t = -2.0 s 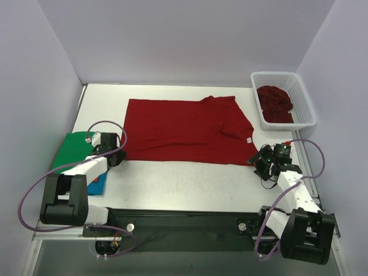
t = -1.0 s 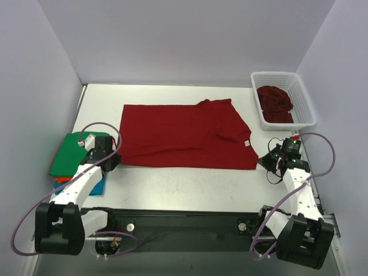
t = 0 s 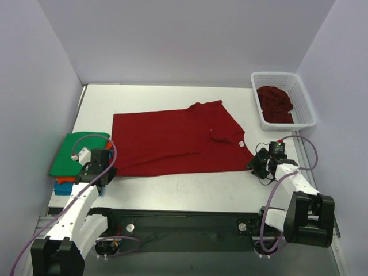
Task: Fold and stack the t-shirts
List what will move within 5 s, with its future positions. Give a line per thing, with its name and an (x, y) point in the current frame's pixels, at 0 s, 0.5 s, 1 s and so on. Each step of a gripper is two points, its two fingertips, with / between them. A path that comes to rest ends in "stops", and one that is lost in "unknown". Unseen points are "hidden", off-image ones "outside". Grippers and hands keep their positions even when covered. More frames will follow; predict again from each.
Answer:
red t-shirt: (181, 141) (182, 142) (187, 148) (190, 156) stops
robot's left gripper: (112, 173)/(112, 173) (113, 175)/(113, 175) (114, 177)/(114, 177) (110, 187)/(117, 178) (131, 160)/(141, 153) (190, 141)/(199, 141) (210, 150)/(217, 152) (217, 150)/(217, 150) (210, 154)/(210, 154) stops
robot's right gripper: (246, 166)/(252, 172) (249, 163)/(250, 165) (259, 171)/(260, 172) (264, 177)/(267, 183) (246, 157)/(252, 162) (240, 143)/(245, 146) (239, 144)/(245, 146) (239, 144)/(244, 146) (238, 146)/(242, 148) (235, 149)/(241, 151) (233, 155)/(235, 156)

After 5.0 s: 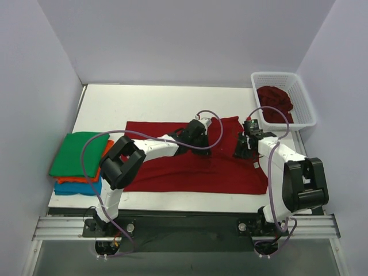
robot's right gripper: (233, 155)/(235, 156) (231, 164)/(233, 164) (236, 149)/(241, 151) (241, 151)/(248, 155) (237, 154)/(240, 156) (239, 153)/(241, 154) (242, 148)/(246, 151) (240, 153)/(246, 157) (240, 154)/(241, 155) (241, 146)/(243, 147) (243, 148)/(245, 149)

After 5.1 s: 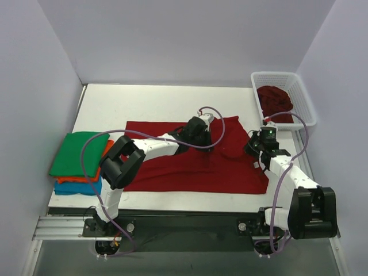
robot's left gripper: (213, 148)/(213, 148) (210, 146)/(212, 146) (179, 125)/(189, 124) (129, 122)/(135, 117) (128, 124)/(133, 120) (132, 122)/(133, 121) (133, 121)/(133, 121) (134, 120)/(134, 120) (136, 120)/(136, 120) (131, 119)/(131, 118) (129, 121)/(133, 117)
robot's right gripper: (245, 147)/(246, 148) (245, 147)/(249, 149) (240, 125)/(249, 129) (230, 116)/(239, 119) (232, 117)/(240, 120) (231, 116)/(241, 120) (232, 115)/(239, 119) (234, 118)/(235, 119) (238, 111)/(240, 112) (242, 115)/(243, 116) (241, 116)/(243, 117)

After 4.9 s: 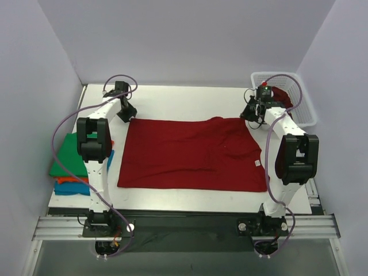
red t-shirt: (192, 155) (192, 155) (192, 155) (192, 155) (192, 155) (192, 155) (193, 160) (193, 165) stops
robot's left gripper: (129, 121)/(134, 117) (130, 118)/(134, 115) (131, 120)/(135, 117) (132, 120)/(132, 120) (133, 120)/(133, 120) (131, 119)/(131, 119) (126, 132)/(126, 132) (123, 144)/(123, 144) (122, 147)/(122, 147) (123, 155)/(123, 155) (121, 152)/(128, 145)
robot's right gripper: (241, 116)/(243, 117) (241, 116)/(242, 117) (240, 117)/(241, 117) (239, 117)/(241, 117) (244, 117)/(245, 117) (245, 123)/(246, 124) (248, 133)/(250, 134) (250, 144)/(251, 145) (250, 150)/(252, 151) (249, 156)/(252, 158) (236, 144)/(245, 148)

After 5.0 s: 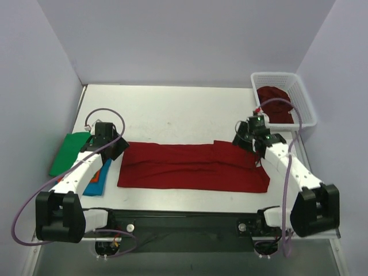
robot's left gripper: (121, 152)/(128, 145) (125, 151)/(132, 145) (126, 155)/(132, 149) (127, 160)/(132, 156) (125, 161)/(130, 156) (125, 161)/(130, 156) (140, 154)/(146, 151) (195, 164)/(204, 167) (218, 172)/(227, 177) (222, 173)/(229, 177) (222, 175)/(222, 175)
robot's right gripper: (234, 142)/(243, 146) (214, 136)/(223, 138) (214, 139)/(218, 140) (219, 143)/(220, 144) (220, 156)/(221, 157) (223, 173)/(225, 174) (222, 169)/(231, 172) (249, 150)/(256, 155) (245, 150)/(252, 154) (247, 149)/(254, 153) (248, 151)/(250, 153)

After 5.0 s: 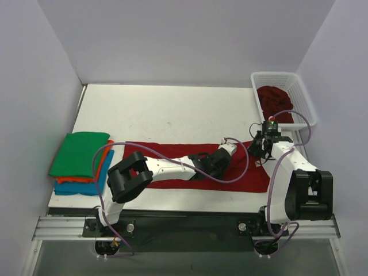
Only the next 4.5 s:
robot's left gripper: (222, 175)/(222, 175) (219, 169)/(219, 169) (211, 170)/(211, 170) (209, 178)/(211, 179) (207, 176)/(209, 177) (192, 158)/(194, 158) (174, 164)/(176, 164) (179, 173)/(181, 172) (183, 168)/(188, 167) (175, 142)/(181, 141)
robot's right gripper: (248, 151)/(250, 153) (249, 159)/(251, 160) (249, 171)/(251, 172) (245, 177)/(252, 184) (242, 176)/(248, 180) (236, 172)/(242, 176) (233, 166)/(239, 170) (218, 135)/(224, 137) (203, 120)/(213, 121) (209, 131)/(218, 133)

